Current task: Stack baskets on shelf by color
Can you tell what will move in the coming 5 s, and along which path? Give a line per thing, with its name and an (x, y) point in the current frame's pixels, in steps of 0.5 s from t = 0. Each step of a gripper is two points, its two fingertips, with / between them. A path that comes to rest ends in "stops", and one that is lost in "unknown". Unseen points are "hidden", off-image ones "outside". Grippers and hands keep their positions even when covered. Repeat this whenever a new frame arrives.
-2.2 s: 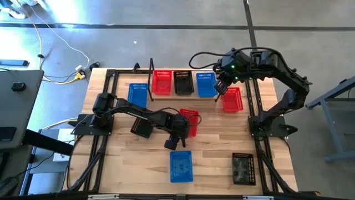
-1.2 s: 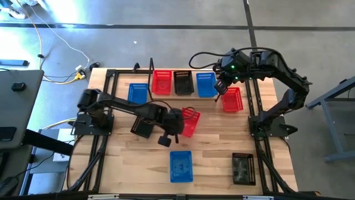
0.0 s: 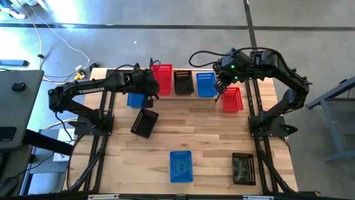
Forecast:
robot's left gripper: (156, 90)/(156, 90) (156, 89)/(156, 89) (157, 89)/(157, 89) (157, 88)/(157, 91) (156, 86)/(157, 92) (153, 93)/(153, 99) (152, 104)/(152, 110) (149, 113)/(149, 119) (143, 118)/(142, 125) stops
robot's right gripper: (217, 78)/(219, 76) (217, 78)/(219, 75) (217, 78)/(219, 75) (217, 78)/(219, 75) (216, 79)/(219, 77) (210, 95)/(213, 92) (200, 118)/(203, 113) (191, 144)/(193, 137) (186, 166)/(186, 158) (186, 180)/(185, 172) (185, 188)/(184, 180)

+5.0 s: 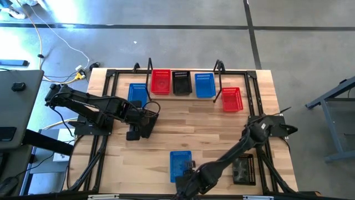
blue plastic basket: (181, 167) (182, 167) (183, 166) (182, 157) (181, 137) (188, 110) (201, 77) (202, 78) (203, 79) stops
robot's left gripper: (142, 120)/(142, 127) (142, 120)/(142, 127) (143, 119)/(142, 126) (143, 117)/(142, 124) (144, 117)/(143, 124) (144, 116)/(143, 123) (144, 110)/(145, 117) (143, 107)/(145, 114) (143, 105)/(145, 112) stops
robot's right gripper: (185, 188)/(184, 180) (185, 187)/(185, 180) (187, 183)/(187, 183) (184, 172)/(184, 172) (181, 150)/(181, 150) (190, 125)/(190, 125) (204, 93)/(204, 93) (212, 78)/(212, 78) (210, 84)/(210, 84) (208, 88)/(208, 88) (209, 88)/(209, 88)

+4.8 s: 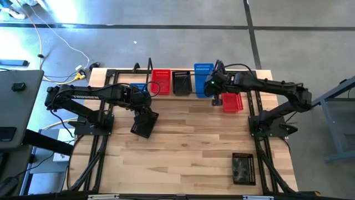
robot's left gripper: (143, 104)/(145, 110) (143, 104)/(145, 110) (143, 104)/(145, 110) (143, 104)/(145, 110) (143, 104)/(145, 110) (143, 107)/(145, 114) (142, 121)/(142, 128) (132, 124)/(134, 130) (130, 119)/(134, 124) (133, 119)/(137, 123) (136, 121)/(139, 123)
robot's right gripper: (209, 88)/(209, 88) (209, 91)/(209, 91) (208, 92)/(208, 92) (209, 90)/(209, 90) (209, 91)/(209, 87) (208, 89)/(209, 85) (203, 96)/(205, 93) (200, 111)/(202, 107) (198, 122)/(200, 118) (198, 126)/(200, 122) (198, 125)/(200, 121)

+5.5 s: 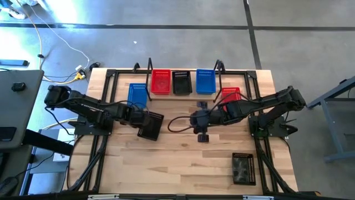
black plastic basket: (151, 126) (156, 119) (161, 113) (166, 110) (168, 110) (170, 110) (172, 110) (175, 106) (178, 102) (181, 97) (182, 84)
robot's left gripper: (143, 125)/(143, 125) (153, 120)/(153, 120) (156, 113)/(156, 113) (159, 108)/(159, 108) (160, 109)/(160, 109) (160, 109)/(160, 109) (164, 111)/(164, 111) (163, 113)/(166, 114) (162, 108)/(165, 111) (159, 99)/(162, 103) (156, 91)/(159, 94)
robot's right gripper: (190, 126)/(189, 121) (183, 127)/(182, 122) (177, 127)/(176, 121) (174, 127)/(173, 121) (172, 130)/(170, 125) (171, 127)/(171, 124) (173, 123)/(173, 122) (176, 122)/(176, 122) (181, 125)/(181, 125) (182, 111)/(182, 111) (186, 95)/(186, 95)

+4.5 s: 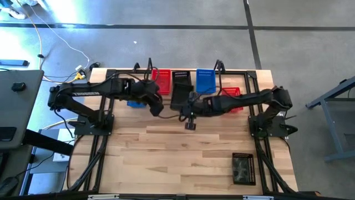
black plastic basket: (181, 97) (182, 84) (181, 80) (181, 80) stops
robot's left gripper: (159, 99)/(162, 103) (156, 91)/(159, 94) (154, 85)/(157, 88) (153, 83)/(157, 86) (153, 83)/(157, 86) (153, 83)/(157, 86) (153, 83)/(156, 86) (143, 97)/(146, 100) (133, 105)/(136, 108) (126, 103)/(130, 105) (123, 99)/(128, 99)
robot's right gripper: (182, 111)/(182, 111) (186, 95)/(186, 95) (186, 90)/(186, 90) (185, 92)/(185, 92) (186, 90)/(186, 90) (186, 91)/(186, 91) (185, 92)/(185, 89) (183, 86)/(184, 83) (182, 89)/(183, 86) (181, 91)/(182, 89) (181, 92)/(182, 89)

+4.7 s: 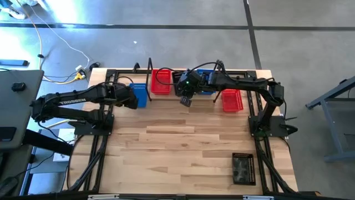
blue plastic basket: (137, 96) (137, 96) (137, 96) (137, 95) (136, 95) (135, 93) (133, 86) (131, 78) (131, 71) (142, 82) (152, 89)
robot's left gripper: (124, 101)/(128, 101) (122, 100)/(126, 101) (125, 97)/(129, 97) (127, 99)/(131, 99) (127, 100)/(129, 100) (127, 98)/(127, 98) (124, 93)/(124, 93) (121, 80)/(121, 80) (122, 75)/(122, 75) (133, 85)/(133, 85) (143, 92)/(143, 92)
robot's right gripper: (181, 92)/(182, 89) (181, 92)/(182, 89) (181, 92)/(182, 89) (181, 92)/(182, 89) (181, 92)/(182, 89) (180, 94)/(181, 91) (179, 99)/(180, 96) (178, 103)/(179, 100) (178, 105)/(179, 102) (181, 110)/(182, 107) (178, 125)/(177, 122)

